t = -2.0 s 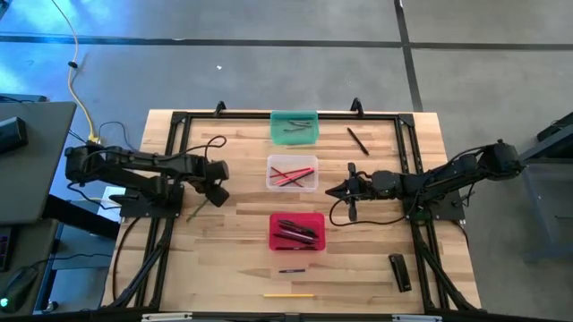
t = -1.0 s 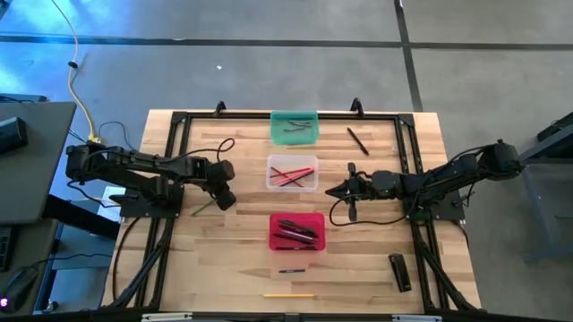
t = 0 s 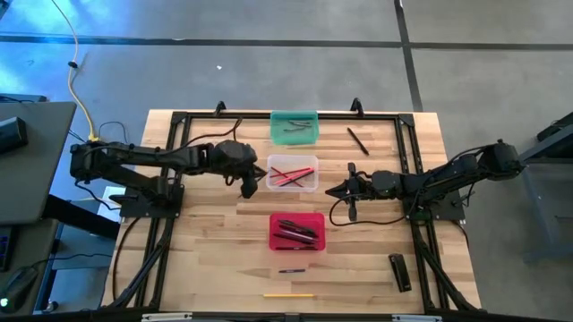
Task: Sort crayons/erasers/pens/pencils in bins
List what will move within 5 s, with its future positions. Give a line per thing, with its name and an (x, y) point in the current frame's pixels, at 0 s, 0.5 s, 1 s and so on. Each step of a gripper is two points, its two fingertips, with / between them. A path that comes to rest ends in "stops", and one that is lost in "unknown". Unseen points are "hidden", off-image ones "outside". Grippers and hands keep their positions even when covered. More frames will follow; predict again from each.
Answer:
green pencil: (251, 185) (268, 176) (271, 177) (278, 176) (285, 175) stops
robot's left gripper: (265, 173)/(265, 173) (282, 165)/(282, 165) (292, 168)/(292, 168) (303, 167)/(303, 167) (298, 176)/(298, 176) (271, 198)/(271, 198) (255, 199)/(255, 199) (255, 199)/(255, 199) (255, 203)/(255, 203) stops
robot's right gripper: (325, 193)/(325, 193) (325, 193)/(325, 193) (325, 193)/(325, 193) (325, 193)/(325, 193) (326, 194)/(326, 194) (324, 206)/(324, 206) (322, 247)/(322, 247) (305, 282)/(305, 277) (298, 276)/(299, 268) (300, 272)/(301, 265) (301, 272)/(301, 268)

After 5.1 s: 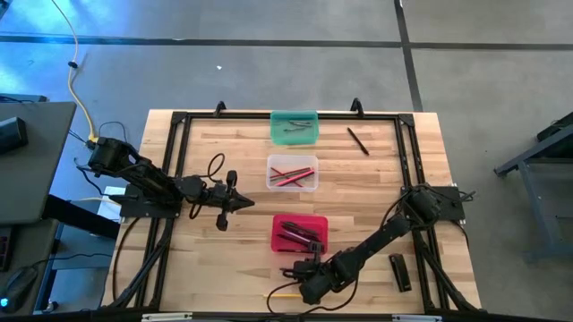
blue crayon: (292, 270) (288, 273) (283, 268) (283, 221) (297, 152) (305, 123) (301, 124) (297, 125) stops
robot's left gripper: (255, 204)/(255, 204) (255, 204)/(255, 204) (255, 203)/(255, 203) (255, 204)/(255, 204) (255, 204)/(255, 204) (255, 202)/(255, 202) (255, 198)/(255, 198) (255, 198)/(255, 198) (255, 199)/(255, 199) (255, 213)/(255, 213) (260, 236)/(260, 236)
robot's right gripper: (301, 271)/(301, 269) (296, 276)/(296, 275) (297, 267)/(297, 266) (297, 218)/(297, 217) (303, 158)/(303, 157) (308, 127)/(308, 127) (303, 123)/(303, 123) (301, 126)/(302, 123) (304, 126)/(304, 124) (326, 179)/(326, 179) (338, 228)/(338, 228)

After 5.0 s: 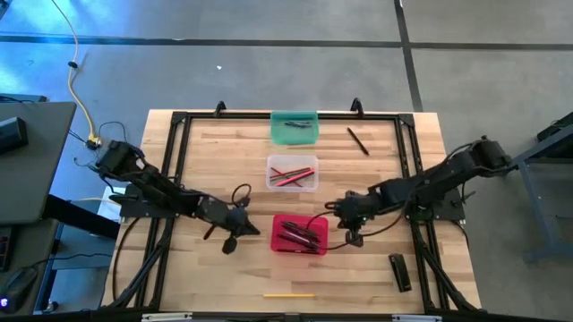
robot's left gripper: (259, 235)/(259, 235) (270, 239)/(270, 239) (270, 234)/(270, 234) (269, 225)/(269, 225) (265, 216)/(265, 216) (257, 209)/(257, 209) (256, 194)/(256, 194) (256, 183)/(256, 183) stops
robot's right gripper: (338, 227)/(338, 227) (329, 234)/(329, 234) (325, 227)/(325, 227) (323, 225)/(323, 225) (321, 225)/(321, 225) (327, 209)/(327, 209) (341, 160)/(341, 160) (361, 146)/(365, 144) (360, 151)/(366, 147) (362, 150)/(364, 149) (361, 157)/(364, 155)

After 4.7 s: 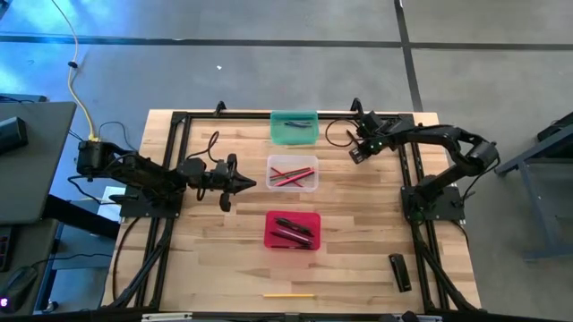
black pen: (356, 143) (348, 145) (335, 155) (304, 201) (289, 226) (287, 231) (287, 235) stops
robot's left gripper: (256, 184)/(256, 184) (256, 184)/(256, 184) (256, 183)/(256, 183) (256, 184)/(256, 184) (257, 185)/(257, 185) (257, 185)/(257, 185) (257, 188)/(257, 188) (253, 216)/(253, 216) (249, 270)/(249, 270) (265, 303)/(264, 306) (267, 296)/(267, 304)
robot's right gripper: (361, 153)/(364, 152) (358, 158)/(358, 158) (345, 164)/(346, 163) (318, 207)/(318, 206) (300, 233)/(300, 232) (301, 234)/(301, 233) (298, 236)/(299, 231) (299, 241)/(299, 240) (306, 254)/(306, 254) (310, 262)/(310, 262) (311, 265)/(311, 265)

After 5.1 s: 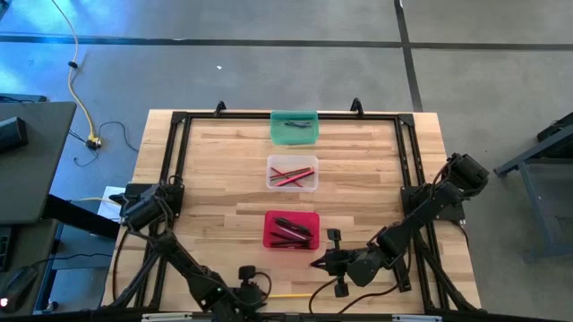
yellow pencil: (289, 295) (286, 298) (288, 289) (290, 287) (290, 287) (290, 286) (289, 281) (287, 270) (283, 263) (282, 260) (281, 253)
robot's left gripper: (268, 295)/(267, 303) (268, 293)/(268, 293) (267, 286)/(267, 286) (269, 287)/(269, 287) (269, 287)/(269, 287) (271, 286)/(271, 288) (256, 279)/(256, 285) (259, 285)/(259, 290) (275, 259)/(273, 268) (277, 248)/(275, 256) (278, 245)/(278, 246)
robot's right gripper: (311, 265)/(311, 265) (311, 266)/(311, 266) (320, 280)/(320, 279) (315, 298)/(315, 288) (315, 292)/(315, 287) (315, 288)/(315, 287) (315, 288)/(315, 288) (308, 283)/(308, 283) (298, 278)/(298, 278) stops

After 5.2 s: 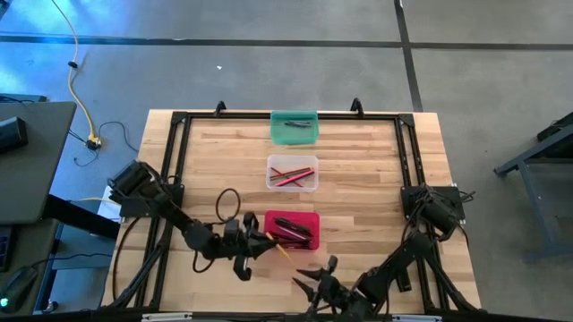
yellow pencil: (281, 250) (278, 204) (279, 155) (280, 137) (283, 154) (290, 159) (295, 162) (289, 171) stops
robot's left gripper: (279, 239)/(279, 239) (283, 201)/(283, 201) (284, 146)/(284, 146) (288, 128)/(288, 128) (295, 155)/(295, 155) (302, 157)/(302, 157) (307, 160)/(307, 160) (303, 165)/(303, 165) (304, 167)/(304, 170) (309, 159)/(309, 159) (289, 157)/(289, 157)
robot's right gripper: (293, 277)/(296, 271) (293, 264)/(298, 253) (320, 213)/(321, 212) (334, 189)/(334, 189) (338, 174)/(338, 174) (338, 167)/(338, 167) (338, 168)/(338, 168) (338, 168)/(338, 168) (338, 168)/(338, 168) (340, 172)/(340, 172) (325, 177)/(325, 177)

